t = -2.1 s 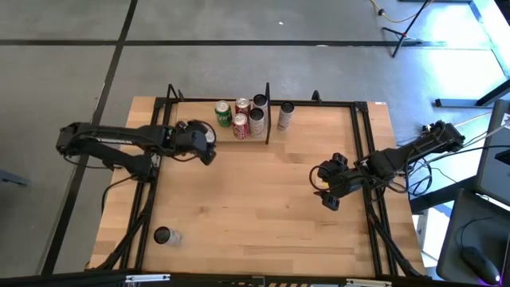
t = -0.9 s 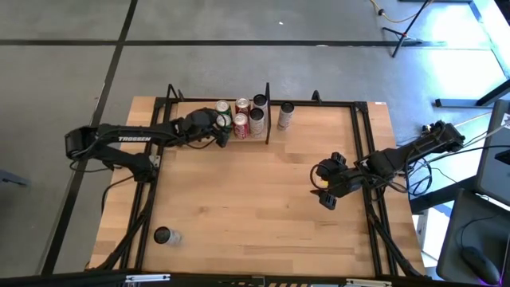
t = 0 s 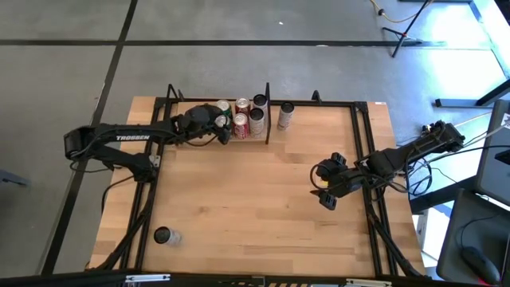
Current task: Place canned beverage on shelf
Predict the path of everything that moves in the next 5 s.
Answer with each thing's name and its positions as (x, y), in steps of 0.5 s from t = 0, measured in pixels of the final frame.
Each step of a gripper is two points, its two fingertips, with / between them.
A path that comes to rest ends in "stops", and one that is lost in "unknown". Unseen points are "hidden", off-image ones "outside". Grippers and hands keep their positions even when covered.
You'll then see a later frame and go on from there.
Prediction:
robot's left gripper: (222, 114)/(234, 124) (231, 101)/(241, 112) (245, 127)/(248, 143) (215, 172)/(219, 187) (163, 208)/(173, 220) (152, 222)/(161, 236) (153, 226)/(161, 243) (161, 225)/(167, 242) (164, 226)/(170, 243) (170, 226)/(175, 239) (181, 216)/(185, 228)

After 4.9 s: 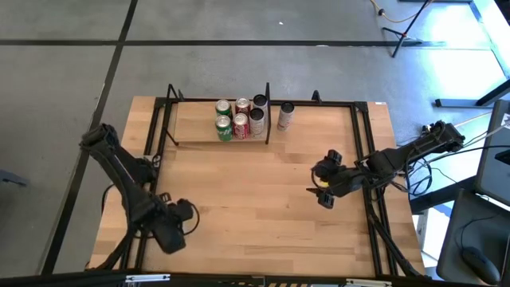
slim silver can with black top: hidden hidden (202, 120) (199, 112) (201, 109) (206, 110) stops
robot's left gripper: (176, 220)/(180, 232) (208, 183)/(211, 196) (203, 123)/(206, 136) (188, 99)/(192, 109) (201, 102)/(203, 111) (208, 103)/(210, 112) (211, 101)/(213, 111) (209, 98)/(212, 111) (207, 82)/(212, 96) (217, 82)/(221, 95) (217, 84)/(223, 96)
robot's right gripper: (307, 188)/(312, 171) (287, 178)/(290, 161) (289, 162)/(290, 158) (295, 158)/(297, 154) (290, 166)/(294, 156) (288, 171)/(291, 161) (288, 168)/(292, 158) (288, 164)/(292, 155) (284, 155)/(293, 140) (288, 118)/(297, 105) (283, 109)/(292, 97)

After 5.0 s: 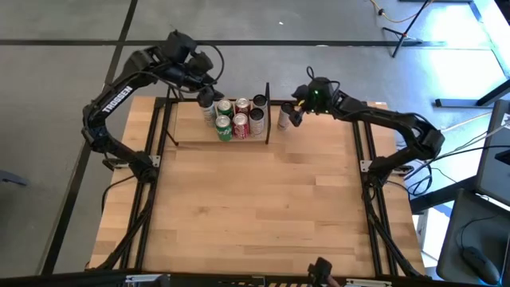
slim silver can with black top: (285, 116) (285, 116) (291, 118) (279, 147) (266, 171) (262, 176) (262, 178) (262, 178) hidden hidden hidden
robot's left gripper: (217, 84)/(223, 96) (216, 84)/(223, 96) (216, 91)/(221, 104) (216, 100)/(221, 115) (219, 126)/(228, 140) (224, 151)/(235, 166) (228, 156)/(238, 171) (246, 161)/(258, 174) (255, 162)/(266, 175) (258, 166)/(269, 179) (260, 166)/(270, 179)
robot's right gripper: (283, 109)/(292, 97) (282, 115)/(290, 103) (287, 118)/(292, 110) (276, 145)/(280, 136) (261, 166)/(264, 156) (258, 179)/(261, 168) (258, 182)/(262, 164) (290, 180)/(294, 160) (295, 185)/(299, 166) stops

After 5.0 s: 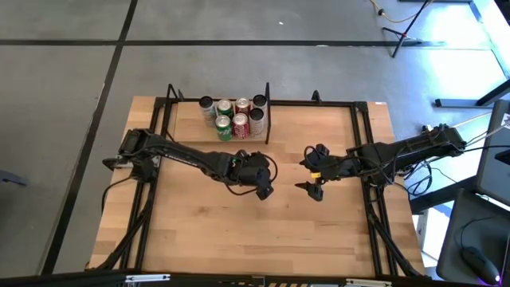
slim silver can with black top: hidden hidden (213, 157) (198, 137) (202, 132) (205, 127) (207, 124) stops
robot's left gripper: (260, 166)/(270, 179) (261, 169)/(266, 180) (223, 152)/(225, 165) (197, 128)/(200, 139) (202, 122)/(203, 133) (207, 118)/(208, 128) (207, 112)/(209, 124) (208, 100)/(211, 115) (216, 109)/(218, 120) (229, 139)/(229, 140) (230, 137)/(230, 138)
robot's right gripper: (296, 184)/(300, 165) (296, 183)/(300, 164) (293, 181)/(299, 162) (281, 170)/(288, 153) (280, 164)/(288, 149) (279, 165)/(288, 150) (279, 164)/(288, 149) (278, 164)/(287, 149) (270, 158)/(279, 144) (296, 151)/(296, 151) (311, 155)/(311, 151)

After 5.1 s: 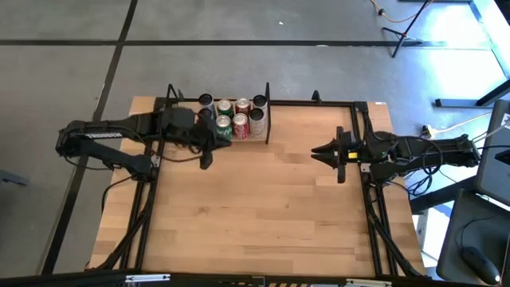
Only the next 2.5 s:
robot's left gripper: (231, 142)/(231, 143) (229, 160)/(229, 160) (212, 159)/(212, 160) (204, 161)/(204, 162) stops
robot's right gripper: (311, 155)/(311, 152) (315, 159)/(315, 155) (319, 163)/(318, 159) (321, 167)/(321, 164) (321, 171)/(320, 168) (321, 171)/(320, 168)

